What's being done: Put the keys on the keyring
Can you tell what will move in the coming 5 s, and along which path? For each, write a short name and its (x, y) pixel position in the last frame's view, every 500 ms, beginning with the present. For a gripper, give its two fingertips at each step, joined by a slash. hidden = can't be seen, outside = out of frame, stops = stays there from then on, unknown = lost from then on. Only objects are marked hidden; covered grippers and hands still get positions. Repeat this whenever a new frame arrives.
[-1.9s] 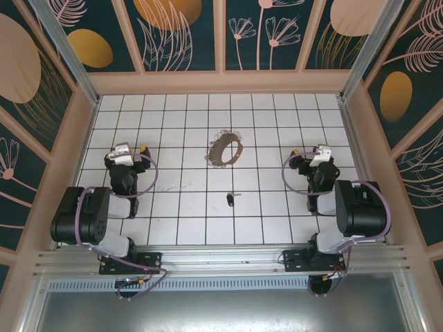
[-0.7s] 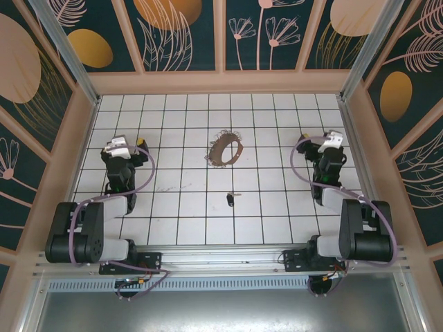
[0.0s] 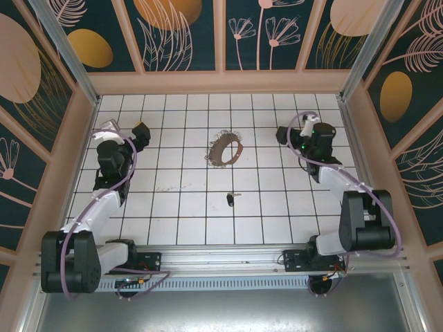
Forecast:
metal key holder plate with rings: (224, 149) (224, 149) (224, 149) (224, 149) (224, 149) (224, 149) (223, 149) (222, 149) (222, 149) (219, 152) (217, 155)
robot's left gripper: (119, 133)/(140, 124) (163, 130)/(180, 125) (191, 131)/(208, 129) (196, 131)/(213, 128) (196, 131)/(213, 128) (196, 132)/(213, 129) (196, 132)/(214, 130) (196, 132)/(214, 130) (194, 132)/(212, 130) (192, 136)/(210, 134) (188, 132)/(207, 130)
robot's right gripper: (280, 128)/(295, 131) (256, 140)/(264, 141) (244, 141)/(248, 142) (242, 140)/(247, 140) (239, 139)/(244, 139) (238, 141)/(242, 141) (239, 141)/(239, 141) (238, 143)/(242, 143) (235, 151)/(238, 151) (223, 167)/(226, 166) (217, 155)/(230, 151)

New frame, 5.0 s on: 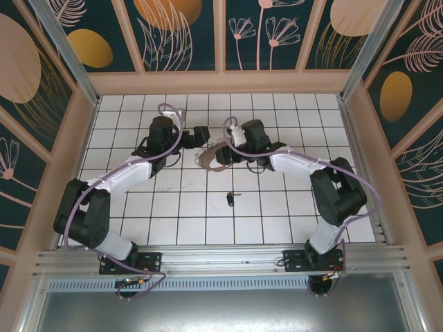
robot's left gripper: (188, 132)/(207, 130) (174, 120)/(196, 119) (187, 132)/(206, 131) (223, 142)/(236, 145) (234, 150)/(242, 153) (233, 150)/(241, 153) (233, 149)/(241, 152) (234, 148)/(241, 151) (237, 148)/(239, 149) (235, 143)/(235, 143) (229, 133)/(229, 133)
robot's right gripper: (217, 156)/(229, 152) (234, 133)/(255, 130) (245, 143)/(258, 145) (255, 139)/(272, 145) (272, 137)/(285, 147) (272, 140)/(284, 150) (273, 139)/(285, 149) (273, 139)/(285, 149) (275, 139)/(289, 149) (275, 140)/(284, 147) (269, 139)/(277, 142)

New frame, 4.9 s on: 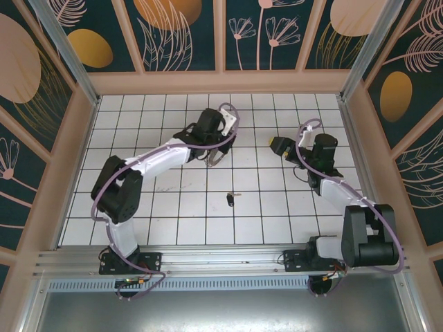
metal key holder plate with rings: (218, 149) (224, 142) (229, 136) (220, 135) (200, 143) (198, 159) (200, 164) stops
robot's left gripper: (231, 136)/(232, 136) (229, 127)/(229, 127) (231, 125)/(231, 125) (225, 122)/(225, 122) (208, 132)/(208, 132) (217, 154)/(217, 154) (221, 157)/(225, 161) (220, 157)/(225, 160) (217, 166)/(221, 168) stops
robot's right gripper: (270, 140)/(278, 144) (256, 132)/(262, 133) (247, 127)/(249, 127) (244, 130)/(246, 130) (247, 141)/(250, 142) (248, 146)/(251, 147) (248, 147)/(252, 149) (247, 148)/(253, 150) stops

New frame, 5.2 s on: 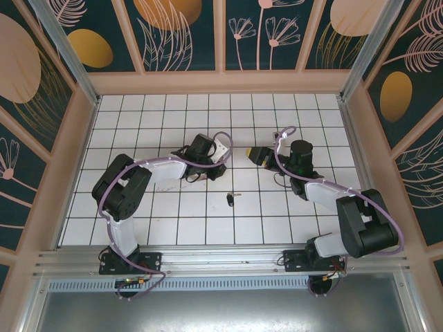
robot's left gripper: (221, 167)/(223, 169) (222, 168)/(224, 169) (223, 167)/(225, 168) (224, 168)/(224, 169) (225, 158)/(225, 158) (222, 155)/(227, 159) (224, 154)/(230, 157) (221, 156)/(227, 159) (219, 159)/(225, 162) stops
robot's right gripper: (247, 151)/(254, 153) (247, 151)/(254, 154) (247, 151)/(254, 154) (248, 152)/(255, 155) (248, 152)/(255, 155) (248, 154)/(256, 157) (246, 158)/(254, 161) (243, 160)/(251, 163) stops

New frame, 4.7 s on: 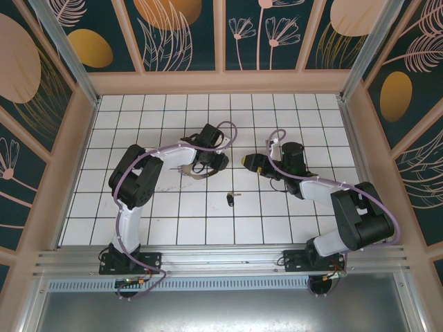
metal key holder plate with rings: (200, 163) (206, 160) (211, 157) (224, 154) (245, 151) (250, 149) (245, 149) (243, 150) (244, 151) stops
robot's left gripper: (218, 161)/(224, 164) (220, 161)/(221, 161) (220, 155)/(221, 155) (230, 143)/(230, 143) (241, 136)/(241, 136) (243, 134)/(243, 134) (244, 133)/(244, 133) (244, 132)/(244, 132) (242, 130)/(243, 130) (243, 131)/(243, 131) (245, 136)/(245, 136)
robot's right gripper: (242, 160)/(251, 163) (242, 160)/(251, 164) (244, 154)/(252, 157) (254, 141)/(260, 143) (252, 133)/(254, 133) (251, 133)/(252, 133) (247, 132)/(248, 131) (247, 131)/(247, 131) (247, 130)/(247, 130) (246, 131)/(247, 131) (250, 128)/(252, 126)

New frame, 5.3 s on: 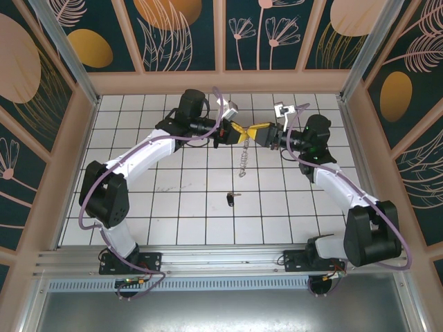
metal key holder plate with rings: (244, 152) (242, 154) (246, 154) (244, 155) (242, 156) (239, 155) (238, 155) (238, 151) (239, 146) stops
robot's left gripper: (246, 135)/(246, 135) (246, 135)/(246, 135) (246, 136)/(246, 136) (244, 138)/(244, 138) (243, 134)/(244, 137) (241, 130)/(243, 136) (235, 124)/(238, 130) (233, 122)/(235, 126) (236, 122)/(237, 126) stops
robot's right gripper: (248, 131)/(250, 129) (247, 132)/(249, 130) (248, 133)/(248, 132) (246, 135)/(246, 135) (246, 134)/(246, 134) (245, 133)/(245, 133) (245, 134)/(245, 134) (247, 128)/(247, 128) (248, 121)/(248, 121) (244, 120)/(244, 120) (243, 121)/(243, 121)

